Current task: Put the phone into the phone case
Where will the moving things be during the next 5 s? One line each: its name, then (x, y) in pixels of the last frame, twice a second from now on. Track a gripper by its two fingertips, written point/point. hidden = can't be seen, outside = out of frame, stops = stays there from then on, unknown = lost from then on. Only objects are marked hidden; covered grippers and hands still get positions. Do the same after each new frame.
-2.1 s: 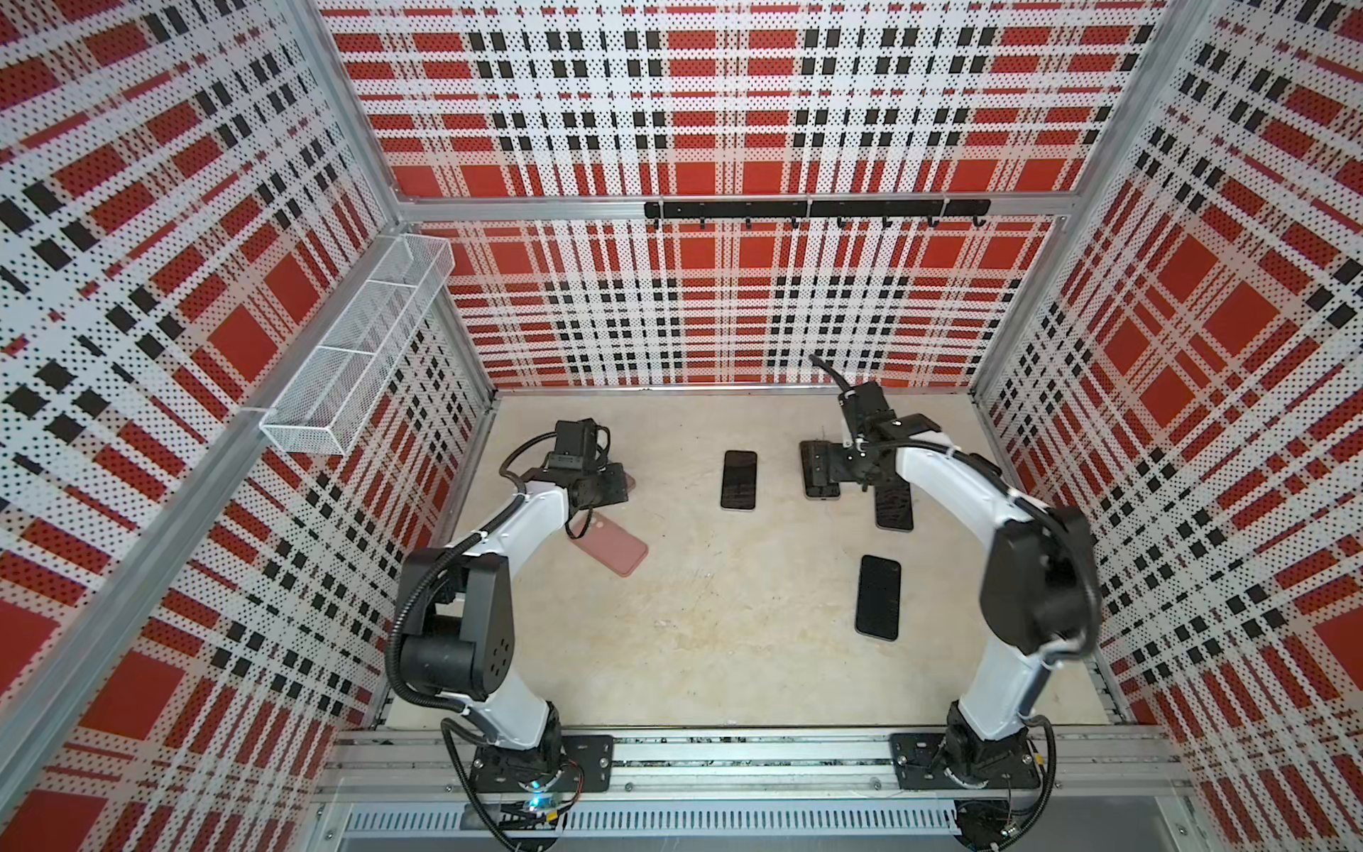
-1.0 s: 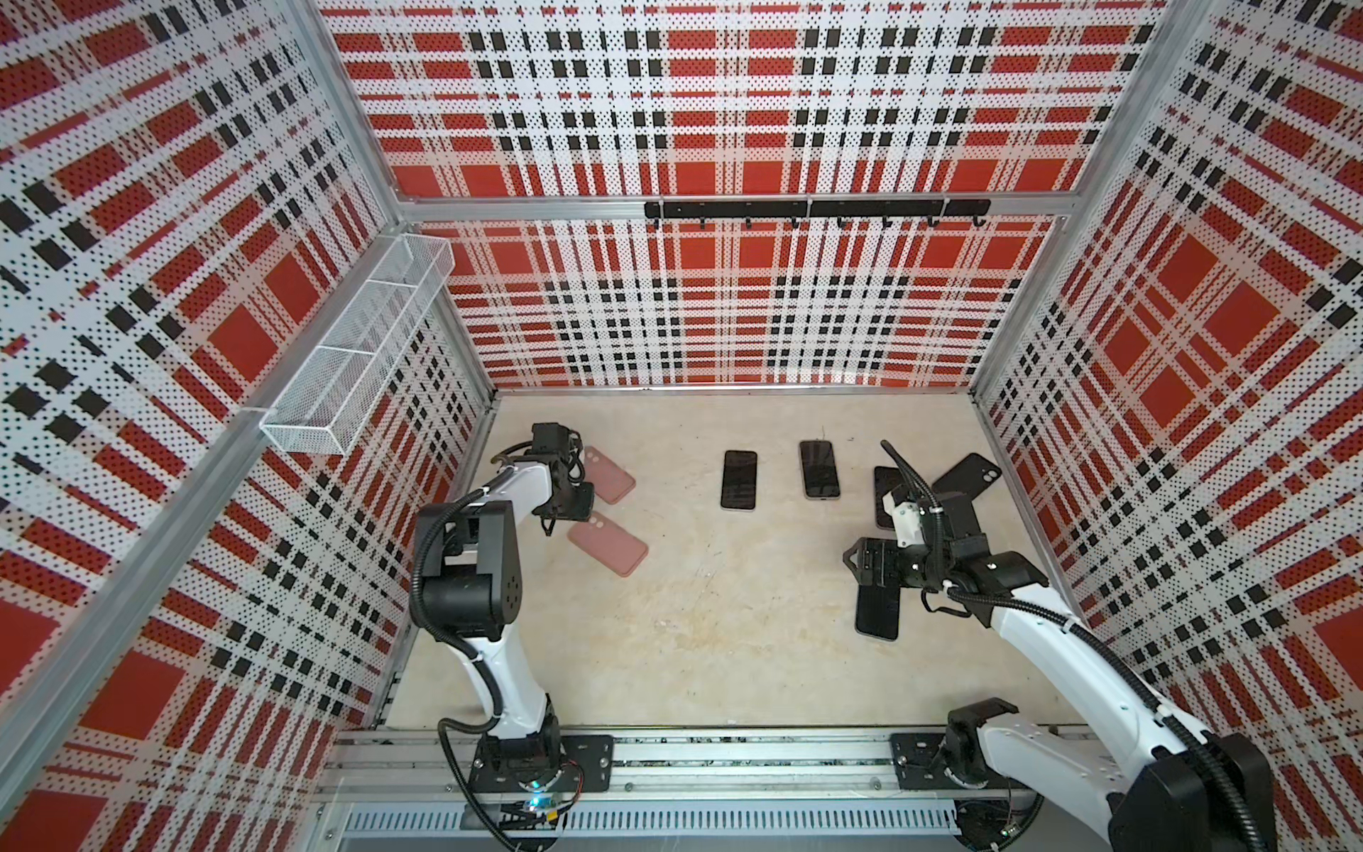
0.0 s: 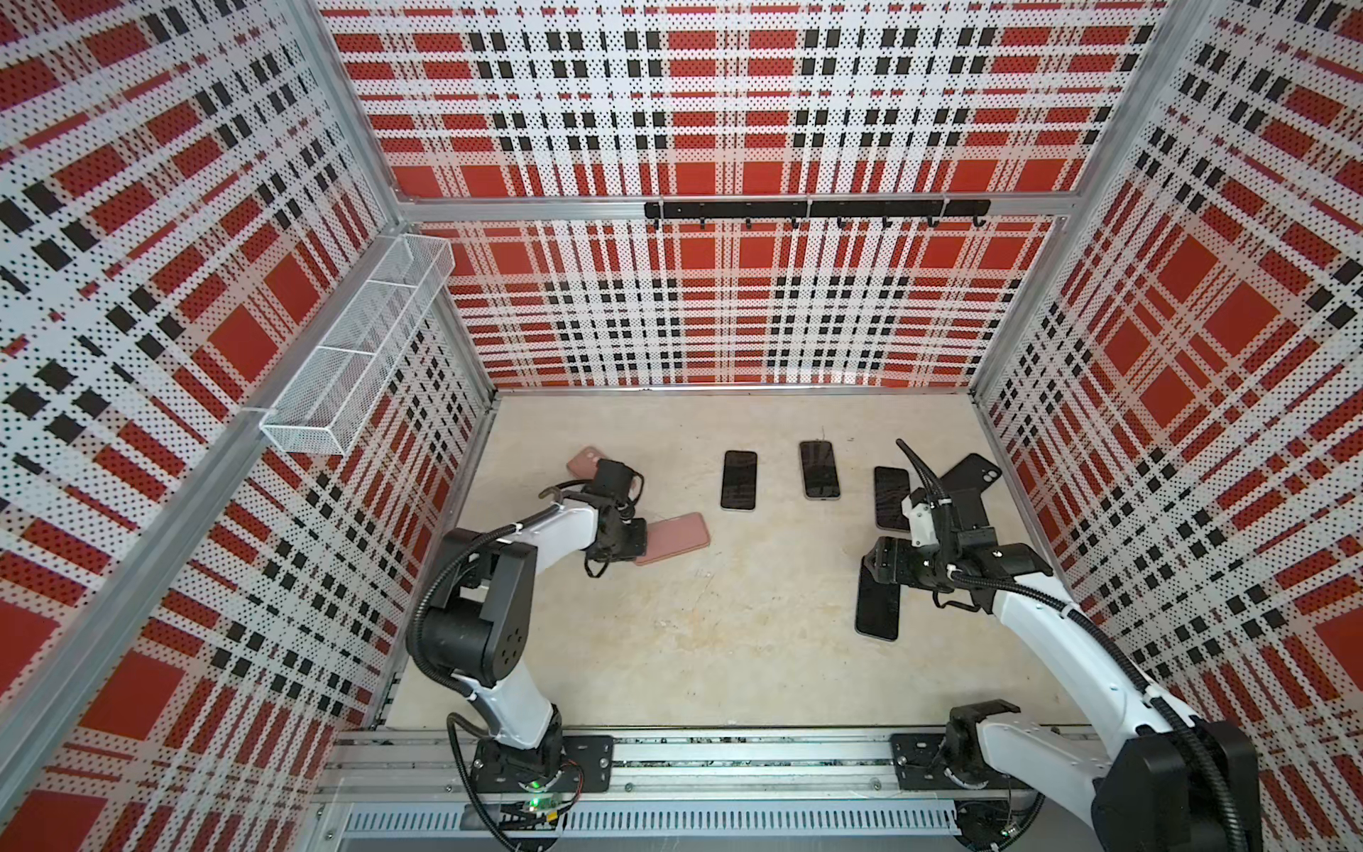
pink phone case: (671, 537) (690, 537) (690, 537) (690, 537) (697, 560) (722, 580) stops
black phone: (892, 498) (892, 498) (892, 498) (892, 498) (892, 498) (892, 498) (892, 498) (894, 500) (890, 505) (870, 517) (789, 539)
robot's left gripper: (630, 551)/(636, 551) (691, 577)/(697, 577) (639, 554)/(662, 548) (646, 559)/(658, 557) (657, 563)/(660, 563) (681, 575)/(682, 575) (684, 572)/(706, 573) (670, 536)/(699, 534) (680, 524)/(708, 519) (704, 496)/(728, 489) (725, 513)/(746, 503)
robot's right gripper: (868, 560)/(906, 568) (882, 544)/(920, 552) (884, 550)/(924, 560) (885, 553)/(925, 563) (894, 557)/(936, 567) (890, 537)/(939, 547) (874, 502)/(923, 508) (875, 506)/(918, 510) (880, 508)/(915, 511) (855, 526)/(890, 521) (784, 562)/(802, 535)

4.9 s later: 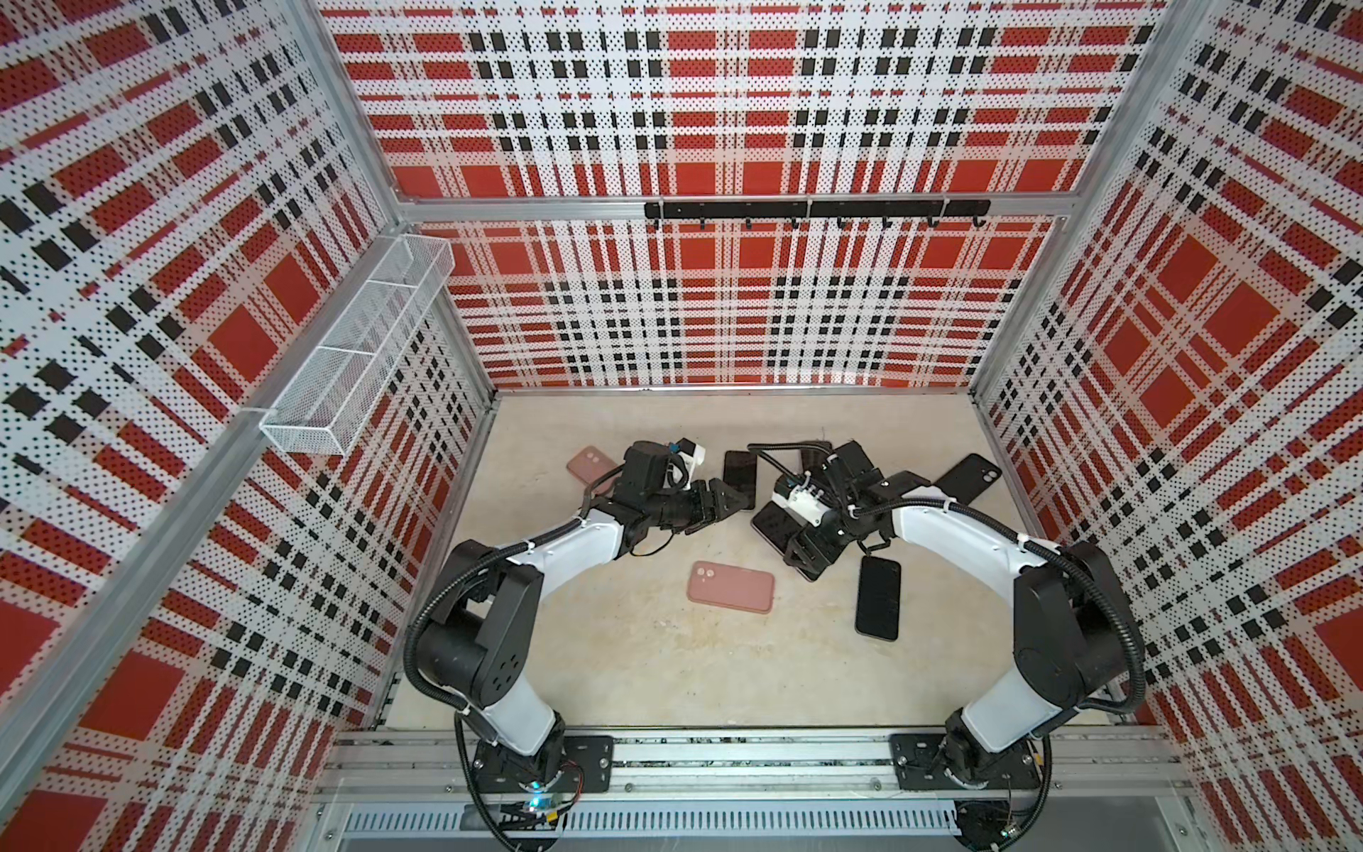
black phone: (792, 539) (765, 543) (761, 533) (758, 523) (763, 520) (779, 528) (789, 525) (804, 518) (822, 535) (810, 571) (787, 580)
robot's left gripper: (724, 511)/(746, 501) (733, 527)/(746, 519) (740, 529)/(742, 528) (727, 511)/(729, 510) (736, 519)/(737, 517) (750, 529)/(751, 527) (759, 522)/(759, 520) (753, 526)/(761, 517) (694, 512)/(719, 505) (686, 564)/(707, 561) (686, 573)/(700, 571)
robot's right gripper: (789, 559)/(809, 534) (767, 566)/(779, 535) (763, 567)/(774, 529) (802, 518)/(843, 508) (800, 529)/(814, 538) (804, 532)/(809, 539) (807, 535)/(809, 538) (817, 529)/(817, 530) (847, 538)/(848, 540) (825, 584)/(827, 585) (805, 583)/(807, 585)

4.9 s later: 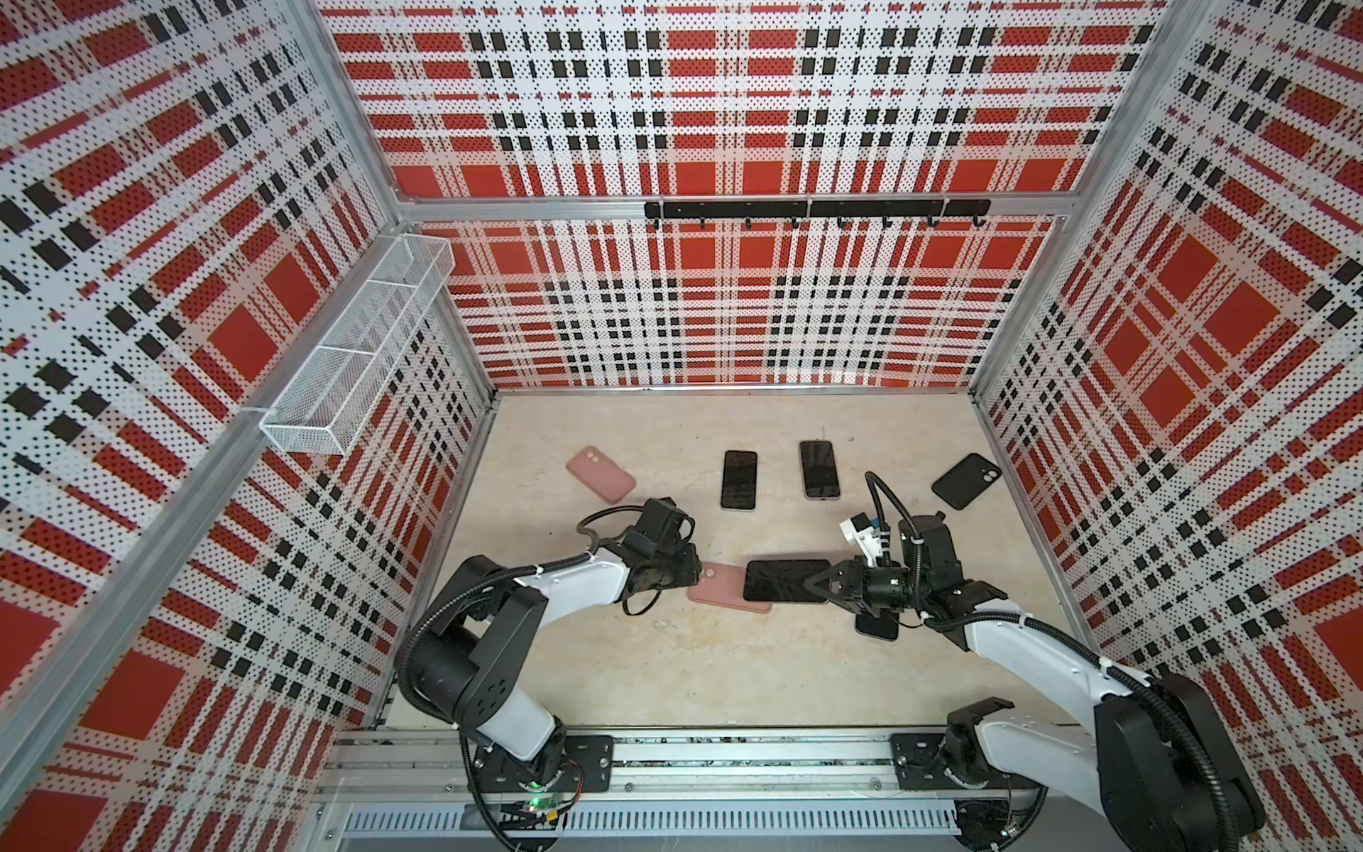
black phone: (788, 579) (785, 584) (780, 580) (775, 577) (763, 577) (754, 576) stops
robot's right gripper: (806, 586)/(808, 587) (803, 585)/(805, 586) (795, 584)/(797, 586) (792, 583)/(794, 584) (781, 583)/(783, 585) (771, 583)/(773, 584) (760, 578)/(762, 579) (762, 580)/(771, 584) (767, 576)/(779, 579) stops

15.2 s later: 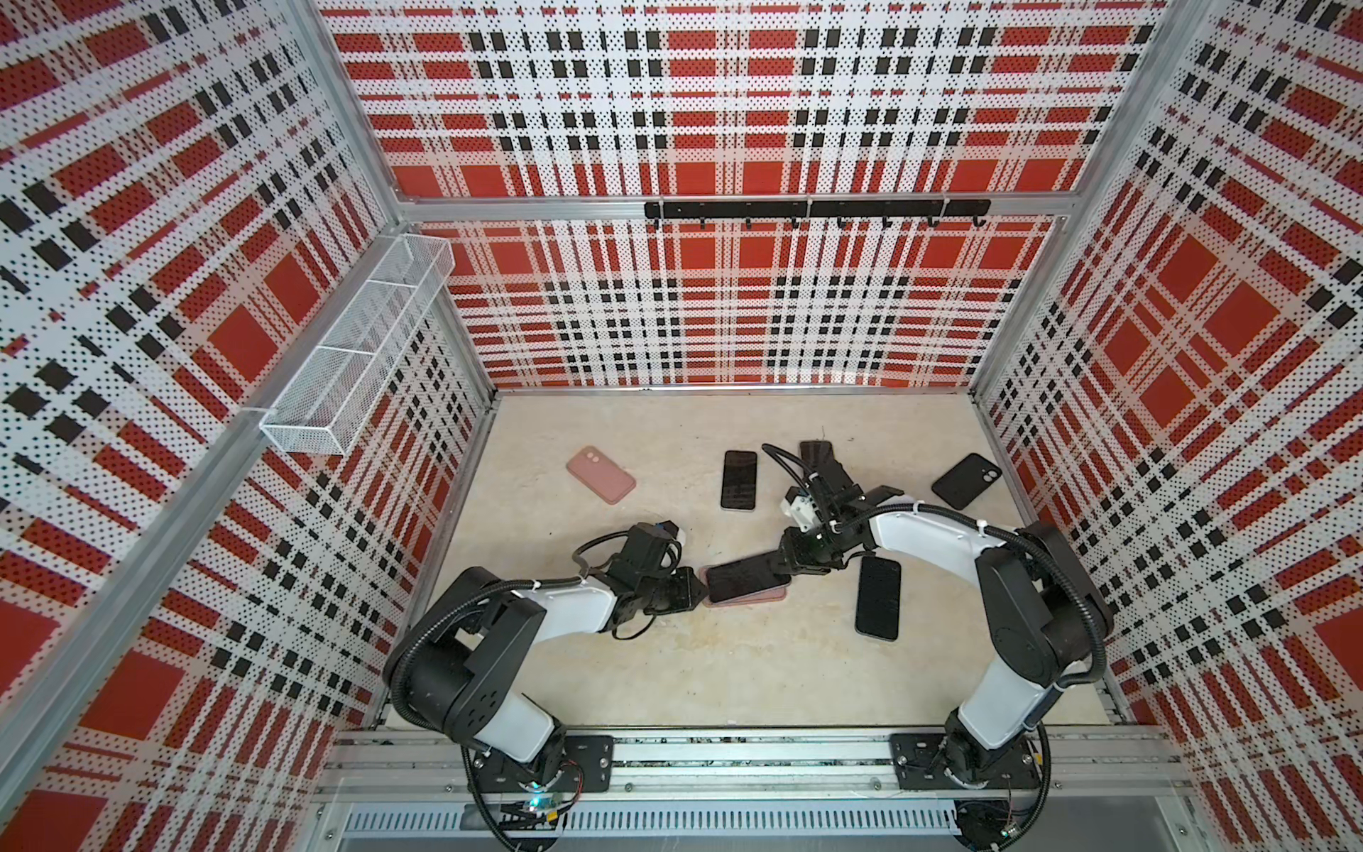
robot's right gripper: (771, 570)/(785, 571) (760, 561)/(768, 562) (763, 561)/(768, 562) (757, 567)/(762, 568) (757, 569)/(763, 571) (759, 575)/(771, 577) (780, 581)/(797, 581) (782, 592)/(798, 591) stops

